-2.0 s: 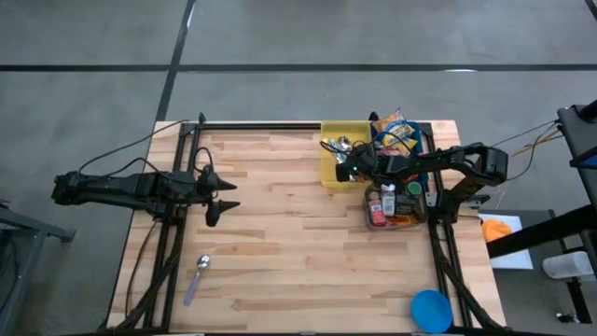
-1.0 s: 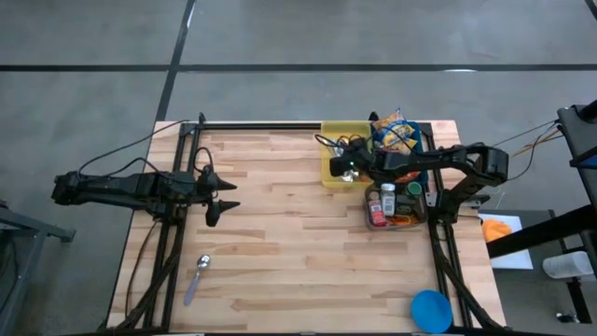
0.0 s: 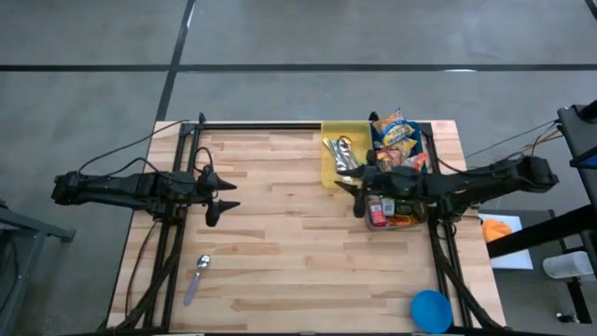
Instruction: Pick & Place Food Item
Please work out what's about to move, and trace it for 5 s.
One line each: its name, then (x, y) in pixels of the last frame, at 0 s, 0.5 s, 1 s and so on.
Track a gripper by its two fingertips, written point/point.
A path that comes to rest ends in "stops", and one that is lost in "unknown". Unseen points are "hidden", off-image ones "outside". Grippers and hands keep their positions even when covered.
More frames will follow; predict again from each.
robot's left gripper: (237, 188)/(240, 203) (237, 188)/(240, 203) (237, 188)/(240, 203) (237, 188)/(240, 203) (237, 188)/(240, 203) (237, 188)/(240, 203) (238, 189)/(243, 197) (226, 194)/(238, 199) (211, 228)/(228, 234) (195, 261)/(212, 264) (189, 271)/(207, 278)
robot's right gripper: (333, 182)/(335, 174) (362, 179)/(364, 171) (375, 180)/(377, 172) stops

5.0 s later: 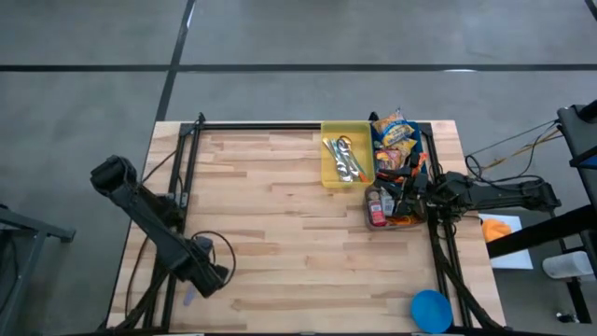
purple-handled spoon: (197, 279) (197, 279) (197, 279) (199, 278) (201, 276) (208, 270) (220, 256) (233, 243) (261, 214) (288, 192) (315, 173)
robot's left gripper: (189, 271)/(207, 277) (191, 269)/(207, 276) (194, 268)/(209, 275) (201, 271)/(206, 273) (203, 270)/(203, 271) (206, 266)/(207, 266) (218, 256)/(218, 257) (235, 238)/(236, 238) (266, 208)/(266, 208) (298, 179)/(299, 179) (324, 163)/(324, 164)

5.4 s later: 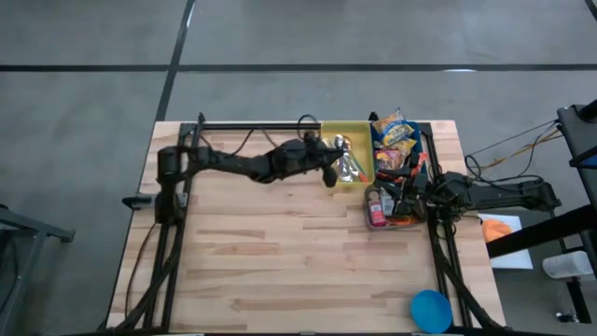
robot's left gripper: (342, 152)/(342, 152) (344, 147)/(345, 147) (338, 154)/(338, 155) (337, 154)/(339, 155) (335, 152)/(341, 157) (342, 154)/(346, 159) (338, 166)/(338, 166) (297, 180)/(297, 180) (264, 193)/(264, 193) (252, 200)/(252, 200) (247, 194)/(247, 194)

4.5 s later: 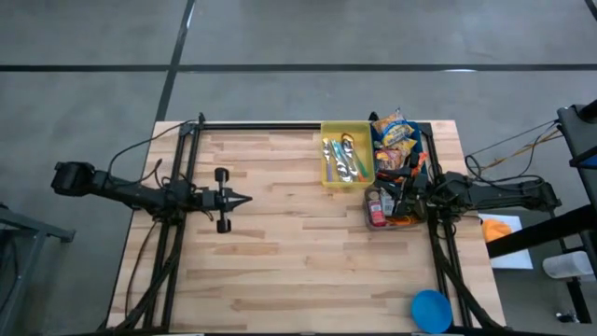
robot's left gripper: (252, 200)/(252, 200) (247, 194)/(247, 194) (238, 195)/(238, 195) stops
robot's right gripper: (375, 180)/(377, 172) (375, 180)/(377, 172) (375, 180)/(377, 172) (375, 180)/(377, 172) (375, 180)/(377, 172) (375, 179)/(378, 171) (381, 187)/(382, 179) (379, 195)/(379, 187) (379, 198)/(378, 190) stops

